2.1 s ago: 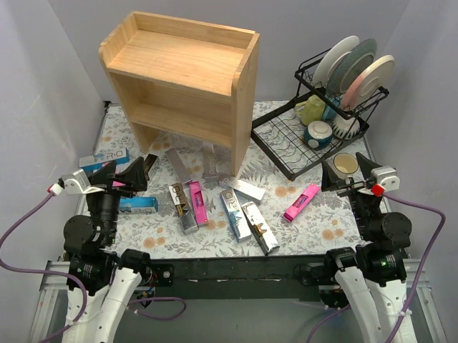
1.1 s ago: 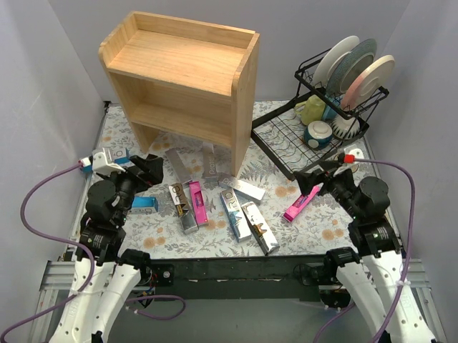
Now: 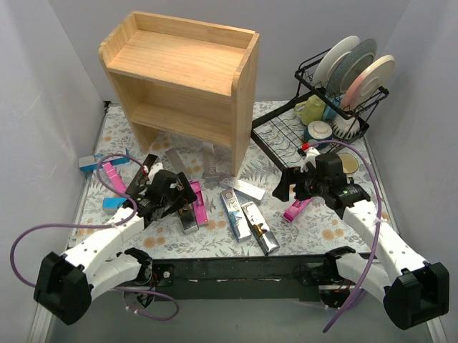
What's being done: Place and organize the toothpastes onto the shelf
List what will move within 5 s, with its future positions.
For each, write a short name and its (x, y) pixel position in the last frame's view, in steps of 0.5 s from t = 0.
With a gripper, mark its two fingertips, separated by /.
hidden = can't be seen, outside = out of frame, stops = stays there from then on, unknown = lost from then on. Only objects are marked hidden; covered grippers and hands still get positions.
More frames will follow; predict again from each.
silver and black toothpaste box: (183, 208) (183, 208) (182, 208) (181, 206) (183, 199) (181, 202) (180, 198) (179, 175) (172, 146) (161, 156) (158, 191)
robot's left gripper: (173, 207)/(195, 195) (172, 213)/(191, 204) (173, 216)/(188, 208) (174, 211)/(186, 206) (175, 205)/(194, 197) (176, 218)/(195, 210) (179, 219)/(191, 213) (176, 192)/(188, 187) (164, 155)/(178, 153) (151, 118)/(166, 117) (137, 150)/(160, 137)

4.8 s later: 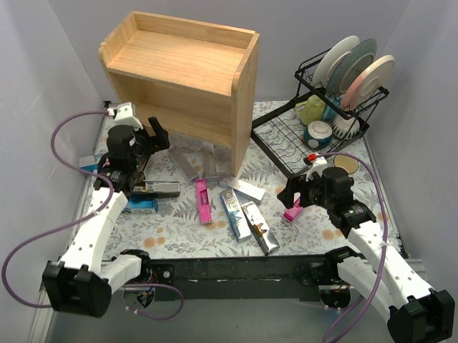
silver and black toothpaste box: (154, 189) (166, 193) (166, 193) (167, 192) (167, 191) (181, 186) (194, 180) (205, 176) (210, 174) (214, 179) (220, 185)
robot's left gripper: (141, 137)/(166, 131) (140, 179)/(159, 161) (149, 189)/(167, 171) (153, 195)/(170, 176) (156, 199)/(172, 184) (162, 193)/(170, 185) (185, 182)/(193, 176) (205, 171)/(212, 168) (210, 170)/(215, 169) (215, 174)/(220, 174) (222, 179)/(226, 181)
robot's right gripper: (278, 195)/(297, 189) (273, 198)/(290, 190) (257, 214)/(270, 198) (254, 217)/(267, 200) (254, 217)/(267, 199) (253, 218)/(267, 201) (240, 214)/(250, 197) (223, 208)/(229, 195) (221, 207)/(225, 194) (220, 208)/(223, 196) (233, 183)/(237, 172)

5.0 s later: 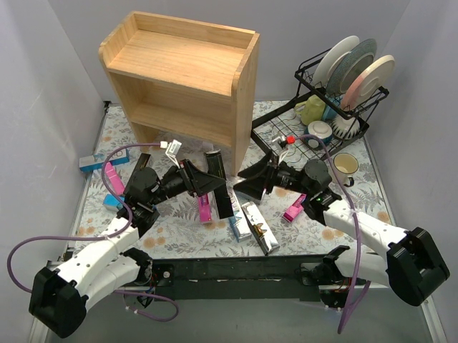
silver and black toothpaste box: (220, 184) (228, 192) (233, 196) (234, 197) (246, 189) (259, 184) (259, 184) (258, 184) (257, 183) stops
robot's left gripper: (221, 179)/(225, 180) (232, 188)/(236, 190) (237, 190)/(240, 192) (237, 189)/(241, 194) (222, 179)/(236, 187) (236, 197)/(261, 210) (247, 196)/(275, 206) (245, 196)/(267, 203) (244, 194)/(263, 199) (238, 195)/(255, 198) (239, 195)/(253, 197)
robot's right gripper: (233, 185)/(237, 174) (229, 176)/(232, 166) (228, 176)/(228, 168) (229, 178)/(228, 173) (239, 165)/(245, 163) (260, 160)/(271, 163) (261, 160)/(272, 164) (259, 160)/(270, 164) (259, 159)/(270, 163) (257, 160)/(267, 164) (256, 161)/(266, 165)

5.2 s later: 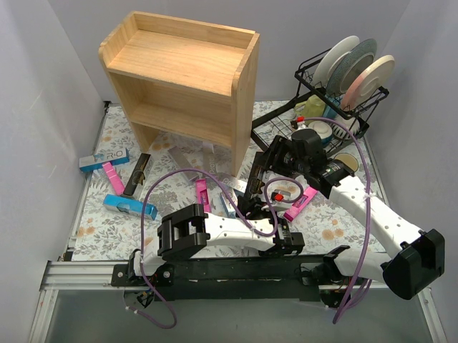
silver and black toothpaste box: (253, 183) (250, 181) (248, 162) (247, 137) (236, 134) (189, 145) (199, 126) (214, 117) (219, 115) (221, 116) (224, 117)
robot's left gripper: (240, 196)/(251, 198) (238, 194)/(251, 196) (234, 186)/(248, 187) (232, 156)/(247, 156) (229, 150)/(245, 153) (183, 166)/(197, 166) (192, 147)/(204, 147) (205, 131)/(217, 132) (206, 129)/(224, 131) (213, 129)/(226, 131) (215, 130)/(233, 132)
robot's right gripper: (255, 161)/(265, 165) (250, 156)/(263, 160) (254, 157)/(272, 155) (267, 156)/(288, 150) (281, 160)/(305, 152) (286, 167)/(310, 160) (283, 171)/(307, 163) (284, 176)/(308, 167) (284, 177)/(308, 169) stops

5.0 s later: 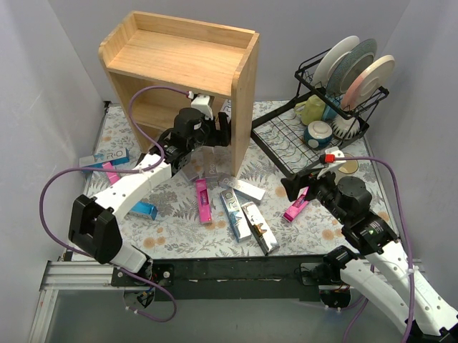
robot's left gripper: (215, 130)/(233, 132) (211, 132)/(228, 132) (204, 115)/(217, 111) (210, 111)/(221, 107) (213, 126)/(223, 123) (219, 127)/(228, 125) (220, 127)/(233, 125) (192, 133)/(214, 131) (155, 162)/(181, 159) stops
robot's right gripper: (282, 178)/(305, 170) (281, 180)/(304, 172) (282, 180)/(304, 172) (282, 181)/(305, 173) (283, 181)/(305, 173) (282, 182)/(304, 174) (280, 185)/(301, 176) (273, 194)/(293, 184) (258, 216)/(277, 208) (250, 219)/(268, 213) (241, 217)/(259, 211)

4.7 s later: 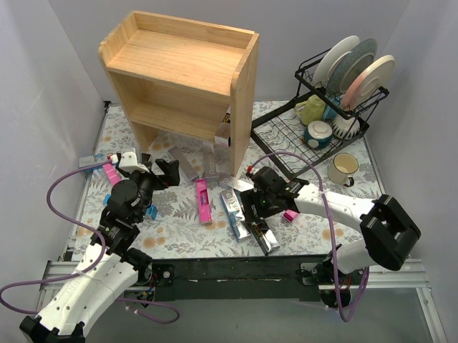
silver and black toothpaste box: (260, 228) (260, 228) (260, 228) (260, 228) (261, 226) (270, 212) (272, 187) (271, 183) (270, 184) (262, 187) (228, 207)
robot's left gripper: (151, 162)/(177, 159) (156, 163)/(182, 162) (157, 164)/(183, 163) (159, 164)/(185, 163) (178, 169)/(202, 170) (230, 190)/(257, 199) (265, 200)/(294, 211) (261, 192)/(287, 199) (263, 194)/(277, 198) (256, 199)/(270, 204) (215, 209)/(230, 212)
robot's right gripper: (246, 220)/(264, 214) (240, 216)/(257, 210) (242, 212)/(261, 205) (244, 220)/(261, 212) (248, 218)/(260, 213) (262, 196)/(275, 194) (263, 170)/(277, 170) (262, 171)/(276, 171) (262, 170)/(275, 171) (257, 165)/(279, 168) (266, 156)/(290, 157)

